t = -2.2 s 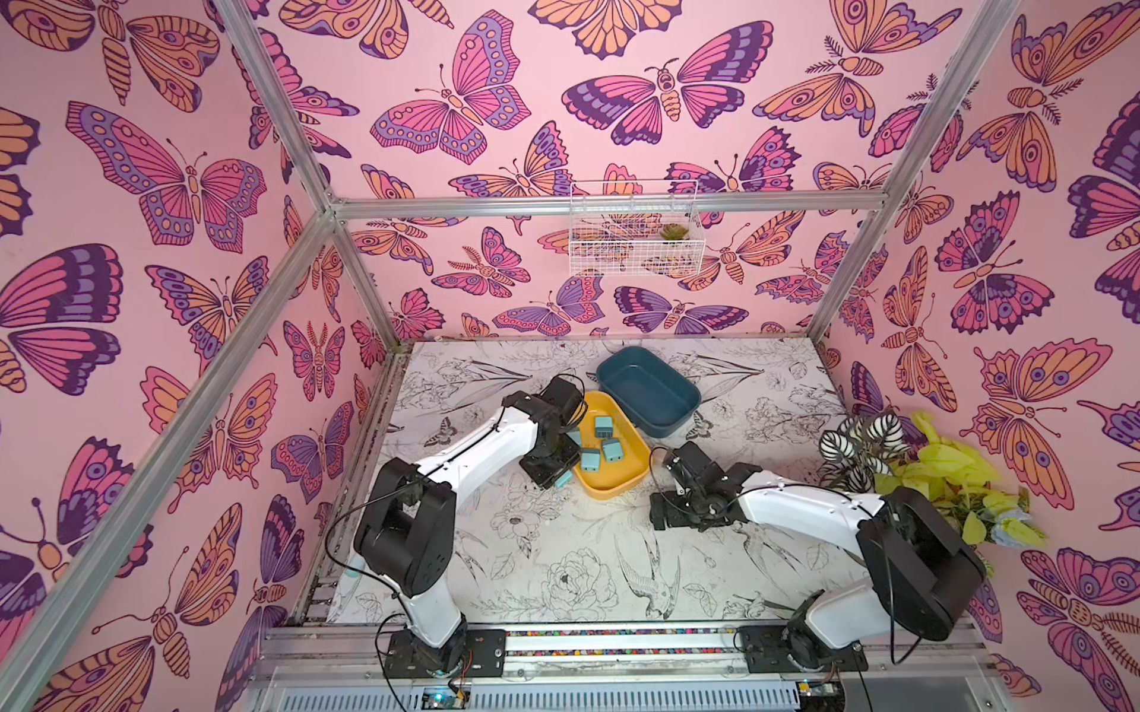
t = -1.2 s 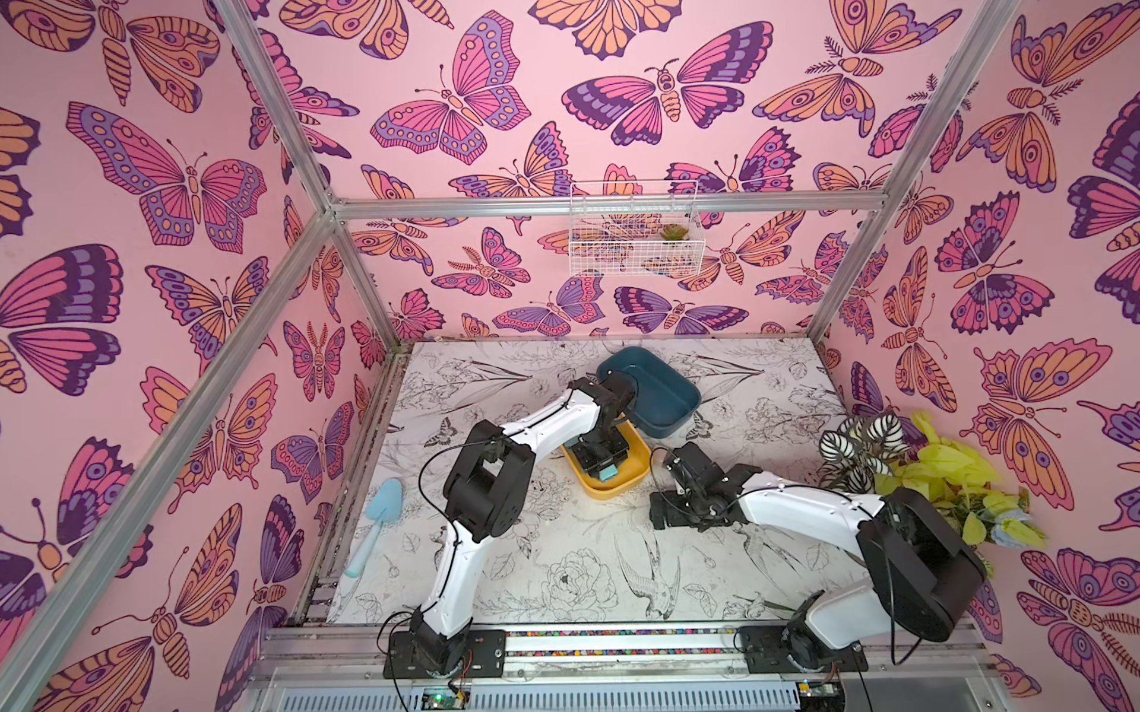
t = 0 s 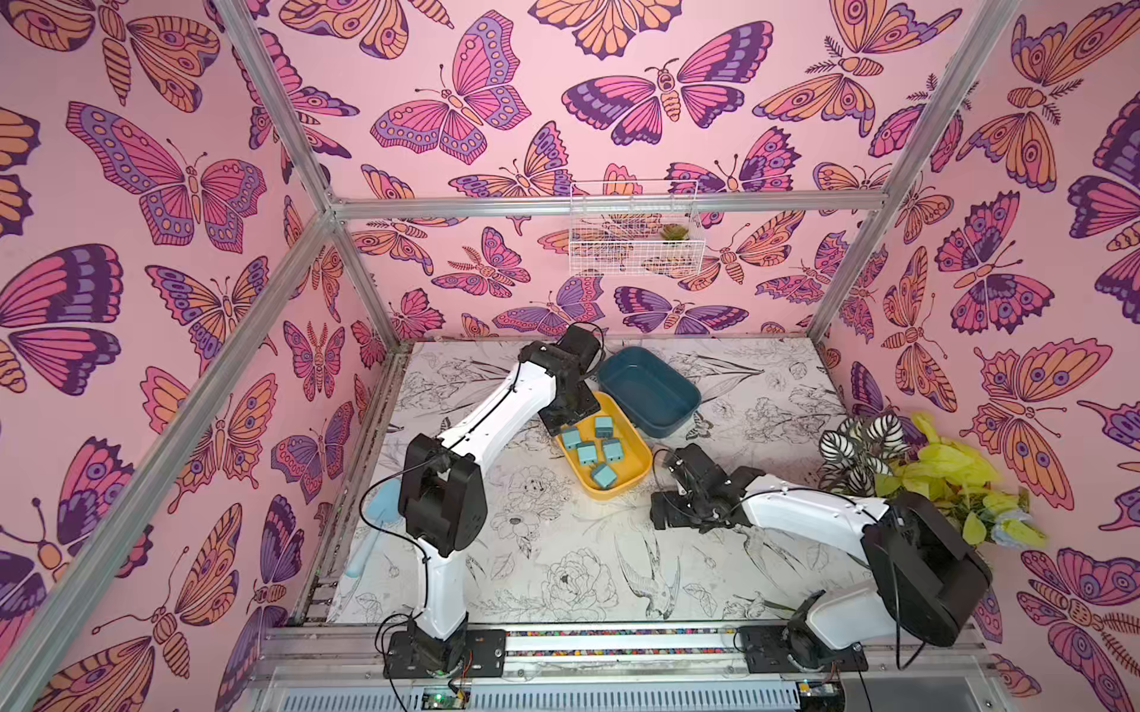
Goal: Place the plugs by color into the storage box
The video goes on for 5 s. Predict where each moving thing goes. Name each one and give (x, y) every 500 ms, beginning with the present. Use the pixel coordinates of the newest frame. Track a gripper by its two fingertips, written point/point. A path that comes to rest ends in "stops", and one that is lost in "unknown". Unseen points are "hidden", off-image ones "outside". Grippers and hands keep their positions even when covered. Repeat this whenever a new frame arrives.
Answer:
yellow storage box: (604, 445) (604, 445) (579, 455) (537, 471) (504, 484) stops
teal storage box: (648, 390) (648, 390) (648, 390) (648, 390) (648, 390) (648, 390) (639, 394) (607, 413) (597, 447) (602, 447) (605, 451)
blue plug: (604, 477) (604, 477) (577, 488) (533, 507) (497, 522) stops
blue plug: (588, 454) (588, 454) (562, 464) (520, 481) (486, 495) (486, 495) (486, 495) (486, 495) (486, 495) (486, 495) hidden
blue plug: (613, 450) (613, 450) (590, 461) (552, 479) (522, 493) stops
blue plug: (604, 425) (604, 425) (582, 435) (547, 452) (518, 465) stops
blue plug: (572, 438) hidden hidden hidden (481, 472) (481, 472) (481, 472) (481, 472) (481, 472) hidden hidden
robot's left gripper: (562, 429)/(588, 415) (556, 463)/(580, 450) (555, 479)/(569, 470) (485, 504)/(498, 495) (498, 444)/(520, 433) (524, 452)/(547, 444) (522, 455)/(545, 448) (524, 456)/(546, 448) (536, 461)/(562, 453) (559, 474)/(585, 462) (571, 478)/(586, 471)
robot's right gripper: (652, 517)/(693, 516) (652, 517)/(693, 516) (652, 517)/(693, 516) (650, 515)/(692, 514) (661, 491)/(704, 496) (687, 385)/(719, 403) (668, 401)/(685, 412) (636, 440)/(649, 447) (620, 483)/(637, 493) (614, 458)/(640, 475) (649, 442)/(678, 459)

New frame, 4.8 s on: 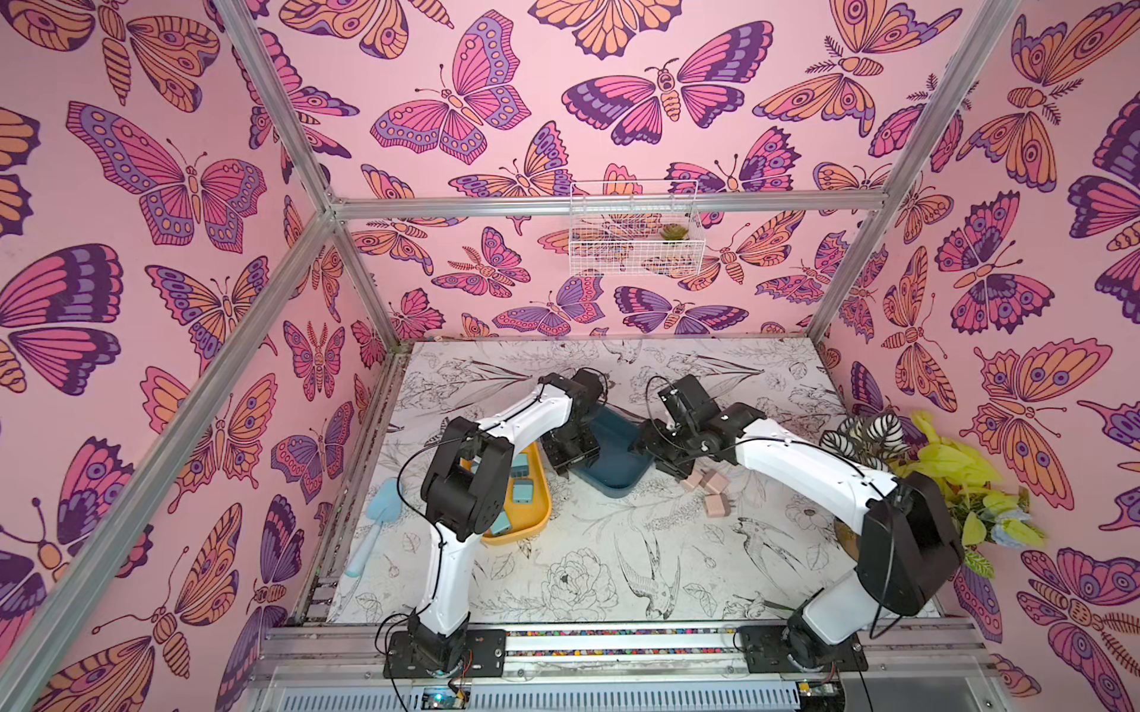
teal storage box: (604, 449) (607, 454) (601, 463) (597, 470) stops
robot's left gripper: (569, 477)/(588, 468) (569, 481)/(580, 477) (558, 490)/(569, 487) (555, 493)/(567, 492) (538, 485)/(579, 480) (540, 459)/(578, 450) (535, 466)/(571, 457) (536, 467)/(572, 458) (534, 474)/(570, 465) stops
robot's right gripper: (629, 448)/(656, 465) (662, 450)/(694, 463) (647, 446)/(678, 454) (655, 456)/(687, 460) (655, 464)/(688, 473) (648, 464)/(679, 469) (651, 464)/(680, 465) (639, 464)/(667, 476) (641, 464)/(670, 479) (640, 449)/(667, 465) (641, 441)/(667, 450)

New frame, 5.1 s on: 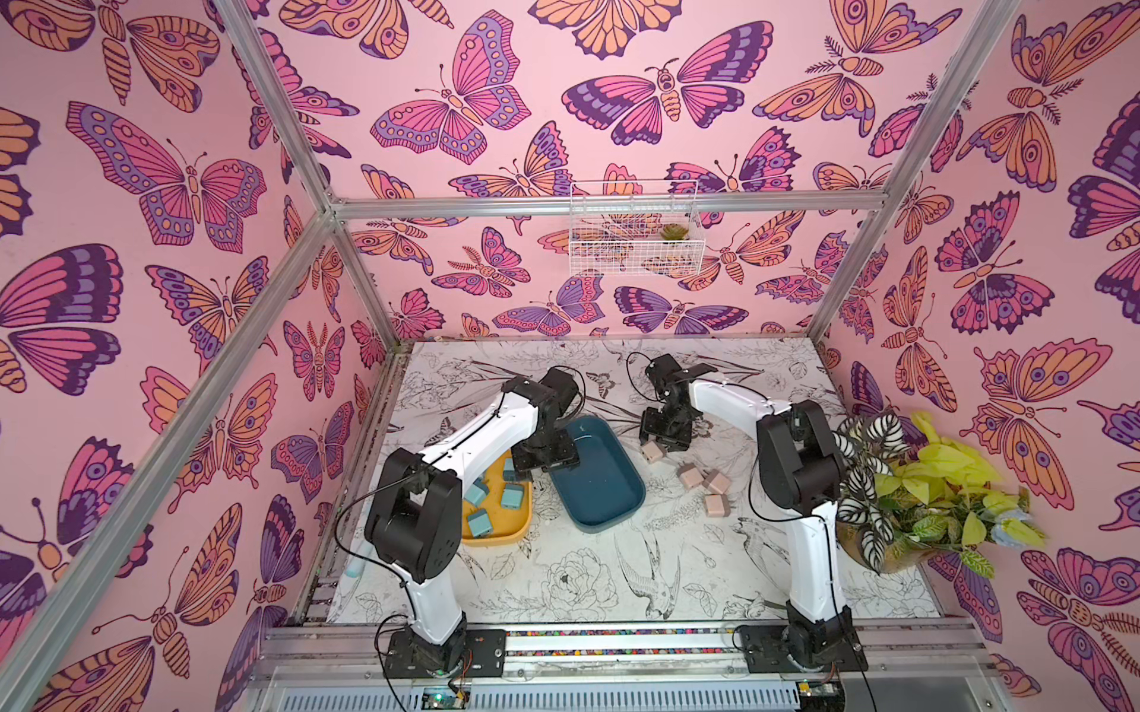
pink plug: (652, 452) (659, 456) (663, 450) (666, 456) hidden hidden hidden hidden (582, 456) stops
robot's left gripper: (533, 479)/(569, 469) (537, 479)/(572, 469) (539, 481)/(573, 469) (540, 480)/(573, 469) (539, 480)/(572, 468) (513, 471)/(546, 455) (497, 476)/(530, 458) (497, 477)/(530, 459) (497, 470)/(531, 454) (515, 470)/(548, 456) (519, 473)/(552, 459)
robot's right gripper: (641, 443)/(666, 450) (650, 470)/(685, 467) (650, 452)/(681, 454) (655, 456)/(673, 458) (647, 444)/(664, 443) (617, 455)/(634, 447) (583, 457)/(599, 449) (572, 462)/(590, 453) (577, 423)/(613, 410) (683, 470)/(722, 464) (668, 475)/(704, 477)

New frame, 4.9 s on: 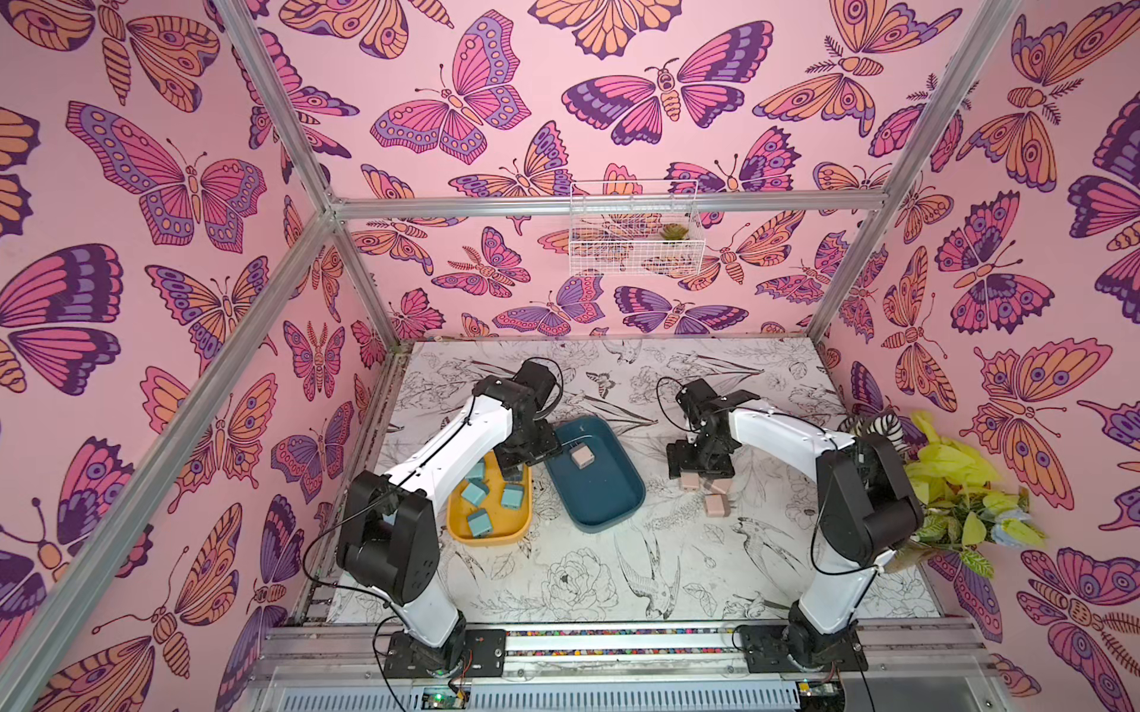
pink plug: (691, 479) (684, 481) (677, 484) (646, 487) (616, 489) (606, 490) stops
robot's left gripper: (519, 471)/(552, 458) (518, 474)/(551, 460) (518, 474)/(551, 460) (508, 471)/(541, 456) (495, 472)/(527, 454) stops
robot's right gripper: (670, 477)/(706, 478) (663, 481)/(689, 481) (666, 485)/(684, 483) (637, 457)/(656, 452) (592, 493)/(608, 483) (591, 503)/(619, 485) (620, 434)/(662, 422) (714, 475)/(758, 473) (711, 481)/(751, 477) (709, 477)/(747, 477) (728, 467)/(771, 474)

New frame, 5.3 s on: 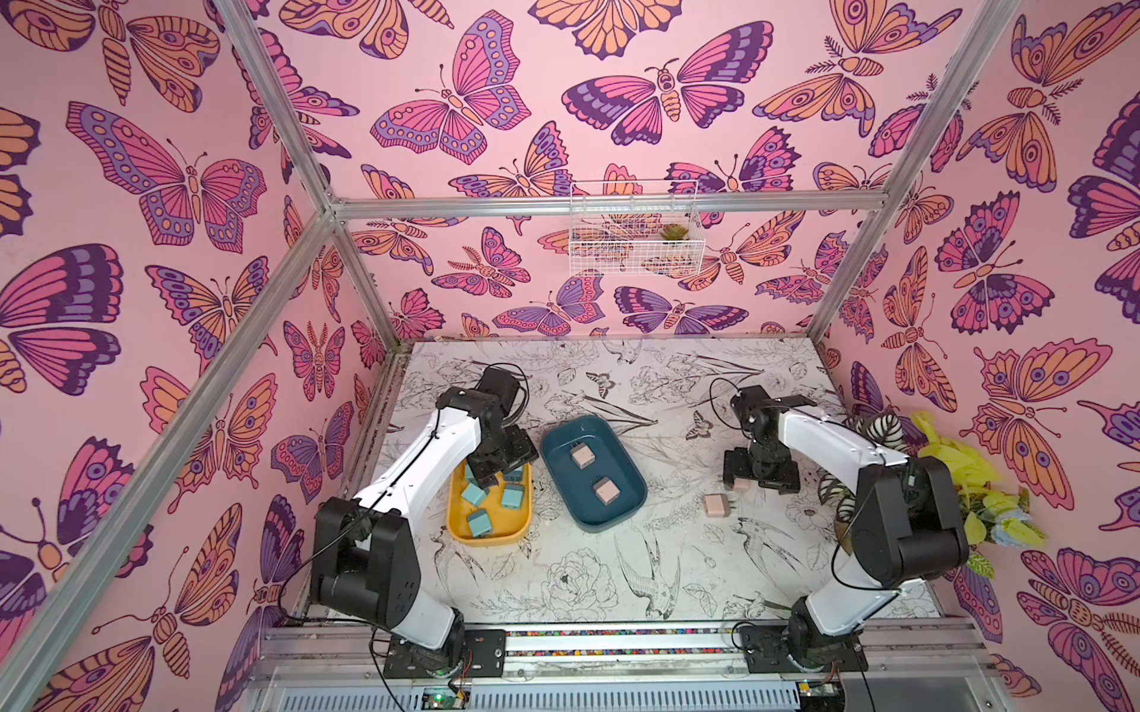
pink plug: (743, 482) (743, 484) (746, 457) (746, 457) (735, 461) hidden (611, 472) (605, 470) stops
robot's right gripper: (732, 486)/(778, 493) (733, 492)/(777, 496) (733, 460)/(772, 466) (731, 454)/(751, 457) (731, 463)/(749, 466) (655, 448)/(674, 444) (596, 466)/(613, 459) (587, 467)/(604, 461) (586, 471)/(611, 460) (616, 427)/(658, 417) (702, 496)/(746, 500)

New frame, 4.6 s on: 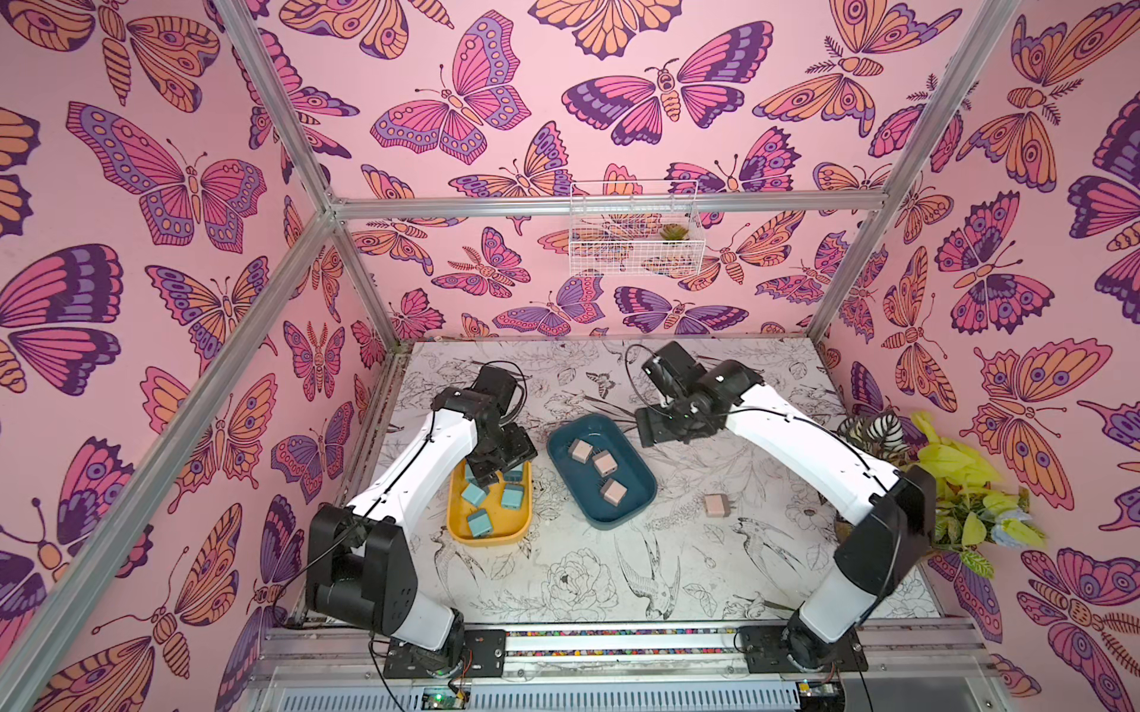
pink plug: (716, 506) (716, 506) hidden hidden (698, 488) (698, 489) (698, 491) (671, 489) (626, 485) (591, 482) (579, 482)
robot's left gripper: (499, 479)/(530, 460) (500, 479)/(531, 460) (500, 479)/(531, 460) (500, 481)/(531, 462) (500, 481)/(531, 462) (506, 478)/(536, 460) (506, 478)/(536, 459) (504, 478)/(534, 458) (478, 470)/(507, 448) (478, 473)/(507, 451) (485, 479)/(516, 461)
robot's right gripper: (641, 436)/(683, 429) (705, 503)/(746, 509) (693, 511)/(724, 517) (679, 479)/(709, 483) (674, 466)/(709, 469) (680, 478)/(718, 490) (687, 486)/(709, 492) (677, 474)/(696, 477) (606, 449)/(625, 447) (577, 479)/(596, 476) (576, 482)/(607, 473)

